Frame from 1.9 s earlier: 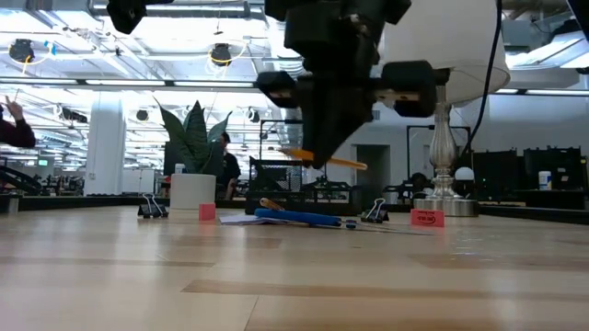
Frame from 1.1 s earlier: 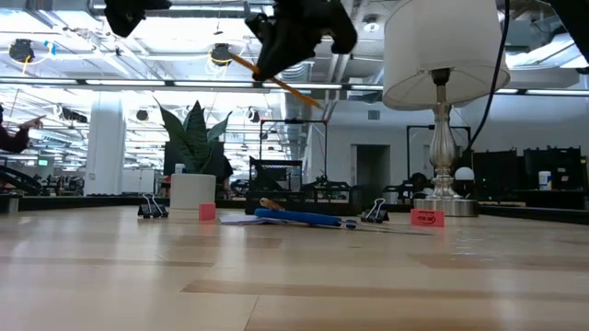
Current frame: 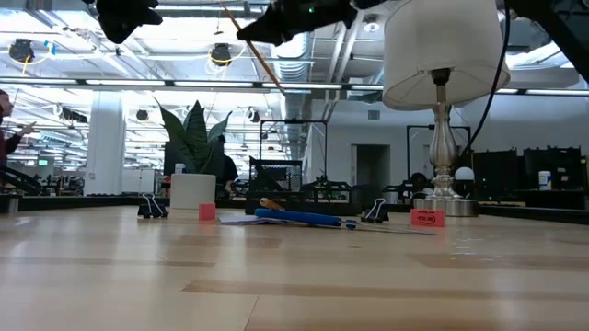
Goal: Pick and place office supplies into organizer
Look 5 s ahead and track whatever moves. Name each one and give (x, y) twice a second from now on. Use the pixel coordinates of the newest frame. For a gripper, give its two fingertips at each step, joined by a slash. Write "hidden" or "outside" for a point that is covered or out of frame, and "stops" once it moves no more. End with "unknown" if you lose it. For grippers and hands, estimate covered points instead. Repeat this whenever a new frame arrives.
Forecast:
orange pencil: (254, 51) (258, 78) (261, 105) (264, 109) (260, 128) (264, 137) (261, 163) (260, 169) stops
robot's right gripper: (238, 36)/(238, 36) (240, 67)/(240, 68) (245, 90)/(245, 91) (248, 92)/(248, 92) (243, 109)/(243, 109) (248, 120)/(249, 121) (248, 120)/(248, 122) (250, 95)/(251, 98) (316, 71)/(313, 75) (369, 70)/(363, 75) (375, 85)/(371, 90)

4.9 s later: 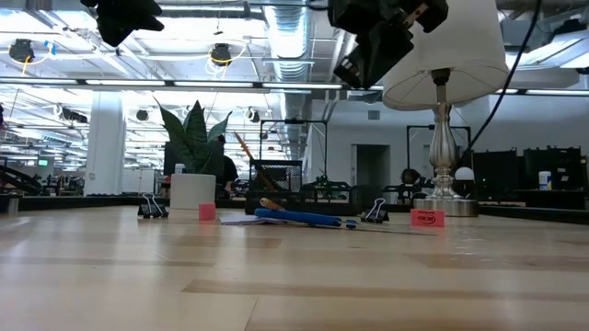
orange pencil: (273, 206) (273, 206) (273, 206) (273, 206) (273, 206) (273, 206) (269, 205) (265, 205) (257, 205) (256, 211) (262, 211)
robot's left gripper: (162, 29)/(160, 16) (162, 30)/(160, 17) (162, 30)/(159, 17) (162, 30)/(159, 17) (162, 30)/(159, 17) (157, 37)/(155, 25) (153, 41)/(151, 30) (152, 44)/(149, 32) (145, 52)/(143, 42) stops
robot's right gripper: (371, 82)/(366, 86) (431, 120)/(427, 124) (377, 157)/(375, 160) (323, 143)/(323, 145) (305, 159)/(307, 171) (286, 127)/(301, 167) (294, 136)/(314, 175) (260, 154)/(284, 198) (244, 164)/(270, 209) (244, 170)/(269, 211) (221, 138)/(244, 183)

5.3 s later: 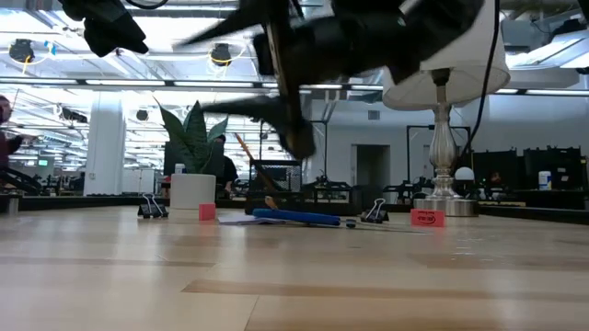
orange pencil: (273, 205) (273, 205) (273, 205) (273, 205) (272, 205) (272, 205) (272, 205) (272, 205) (272, 206) (263, 206) (251, 202)
robot's right gripper: (176, 45)/(193, 103) (265, 119)/(275, 132) (263, 120)/(291, 139) (248, 162)/(285, 181) (243, 184)/(281, 200) (251, 188)/(288, 202) (251, 187)/(286, 201) (234, 219)/(270, 234) (232, 216)/(264, 230) (246, 223)/(260, 229) (257, 229)/(259, 229)

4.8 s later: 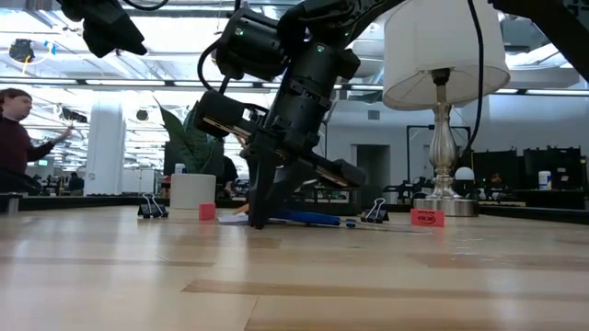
orange pencil: (252, 206) (250, 195) (277, 157) (305, 119) (305, 116) (308, 104) (309, 107) (310, 109) (306, 105) (307, 98) (315, 79)
robot's right gripper: (255, 228)/(258, 229) (257, 214)/(259, 214) (290, 170)/(291, 170) (316, 121)/(317, 121) (318, 104)/(319, 104) (326, 68)/(327, 69) (325, 72)/(325, 72) (324, 73)/(325, 73) (315, 78)/(316, 78) (315, 106)/(316, 106) (329, 88)/(329, 88)

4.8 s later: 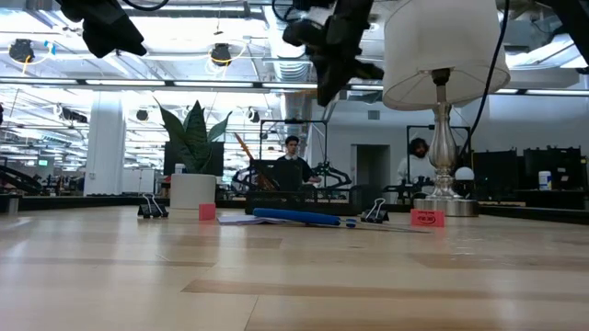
orange pencil: (313, 93) (318, 57) (319, 41) (302, 81) (303, 109) (306, 125) (309, 137) (312, 136) (315, 135) (309, 140) (303, 144)
robot's right gripper: (321, 105)/(322, 105) (331, 54)/(332, 54) (354, 66)/(355, 65) (339, 101)/(339, 101) (339, 119)/(339, 119) (352, 134)/(352, 134) (349, 130)/(349, 130) (340, 110)/(340, 110) (335, 101)/(335, 101) (320, 101)/(322, 102) (305, 99)/(311, 104)

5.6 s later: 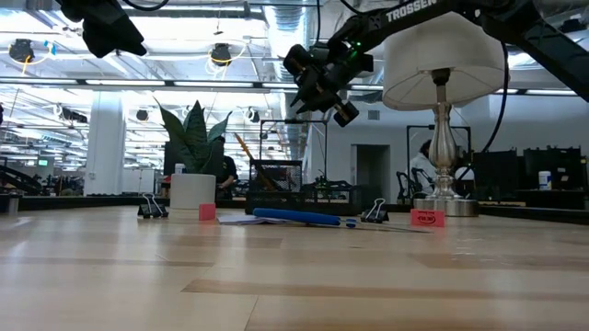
orange pencil: (281, 175) (265, 167) stops
robot's right gripper: (290, 104)/(295, 109) (274, 56)/(277, 63) (295, 24)/(300, 28) (309, 1)/(316, 1) outside outside (335, 38)/(338, 34) outside outside (256, 8)/(256, 8) (289, 69)/(289, 69)

